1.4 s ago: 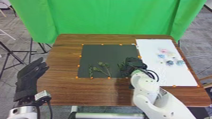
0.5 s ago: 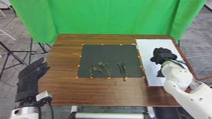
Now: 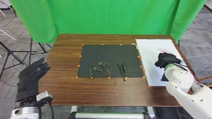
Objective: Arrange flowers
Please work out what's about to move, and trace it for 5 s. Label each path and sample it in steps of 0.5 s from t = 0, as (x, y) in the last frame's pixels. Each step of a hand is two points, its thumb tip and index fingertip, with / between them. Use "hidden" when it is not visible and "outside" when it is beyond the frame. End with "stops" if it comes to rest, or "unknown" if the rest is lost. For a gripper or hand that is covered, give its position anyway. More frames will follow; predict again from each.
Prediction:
left robot hand: (39, 68)/(44, 58) (39, 68)/(44, 58) (39, 68)/(44, 58) (37, 69)/(42, 58) (34, 69)/(38, 58) (34, 68)/(39, 57) (36, 66)/(41, 55) (37, 65)/(42, 54) (38, 64)/(43, 53) (37, 64)/(43, 53) (36, 64)/(41, 53)
right robot hand: (156, 64)/(159, 60) (157, 64)/(160, 61) (158, 64)/(160, 62) (145, 61)/(145, 58) (121, 57)/(120, 52) (101, 60)/(100, 55) (83, 65)/(81, 61) (77, 72)/(75, 69) (79, 72)/(76, 68) stops

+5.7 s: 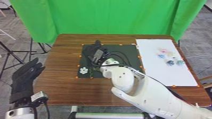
left robot hand: (33, 69)/(38, 58) (34, 70)/(39, 59) (35, 71)/(40, 60) (36, 71)/(41, 60) (36, 71)/(41, 60) (36, 70)/(41, 59) (37, 70)/(42, 59) (37, 70)/(42, 59) (36, 70)/(41, 59) (35, 70)/(40, 59) (35, 68)/(40, 57)
right robot hand: (83, 60)/(83, 52) (110, 54)/(109, 43) (143, 53)/(146, 45) (159, 57)/(163, 51) (164, 62)/(168, 57) (167, 63)/(171, 60) (168, 64)/(171, 61) (166, 62)/(168, 59) (148, 56)/(148, 50) (123, 54)/(122, 48) (101, 56)/(98, 49)

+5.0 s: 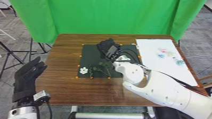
left robot hand: (35, 68)/(40, 57) (38, 66)/(43, 56) (39, 64)/(44, 54) (41, 63)/(46, 52) (43, 62)/(48, 51) (45, 61)/(50, 51) (43, 62)/(49, 51) (38, 67)/(43, 56) (37, 69)/(42, 59) (37, 71)/(43, 60) (38, 71)/(43, 60)
right robot hand: (101, 56)/(98, 49) (93, 59)/(91, 52) (89, 63)/(86, 58) (90, 64)/(87, 58) (90, 64)/(87, 58) (89, 64)/(87, 58) (86, 62)/(85, 55) (82, 54)/(86, 45) (111, 46)/(114, 38) (139, 49)/(143, 41) (161, 56)/(166, 49)

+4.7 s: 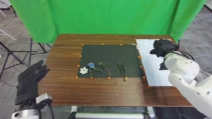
pale teal flower: hidden hidden hidden hidden hidden hidden hidden hidden hidden (115, 56) (98, 60)
right robot hand: (150, 52)/(155, 45) (168, 58)/(173, 52) (174, 61)/(179, 56) (177, 62)/(182, 59) (175, 63)/(179, 59) (173, 64)/(176, 60) (173, 65)/(175, 61) (160, 60)/(161, 55) (143, 53)/(143, 47) (115, 59)/(113, 53) (98, 63)/(95, 56)

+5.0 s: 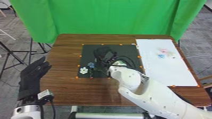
pale teal flower: (98, 60) hidden hidden hidden hidden hidden (101, 66) stops
right robot hand: (98, 63)/(95, 56) (97, 65)/(94, 59) (100, 67)/(98, 61) (99, 67)/(97, 61) (99, 67)/(97, 60) (99, 67)/(97, 60) (97, 66)/(95, 58) (116, 58)/(117, 49) (151, 46)/(156, 38) (155, 51)/(160, 44) (159, 57)/(164, 51)

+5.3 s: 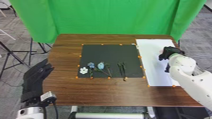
small bright blue flower: hidden hidden hidden (158, 54) (135, 49) (117, 52) (109, 62) (106, 64) (107, 65) stops
right robot hand: (159, 58)/(163, 53) (158, 58)/(162, 54) (157, 58)/(160, 54) (158, 55)/(159, 51) (137, 52)/(136, 47) (119, 56)/(118, 50) (112, 65)/(110, 59) (109, 67)/(107, 60) (110, 67)/(108, 60) stops

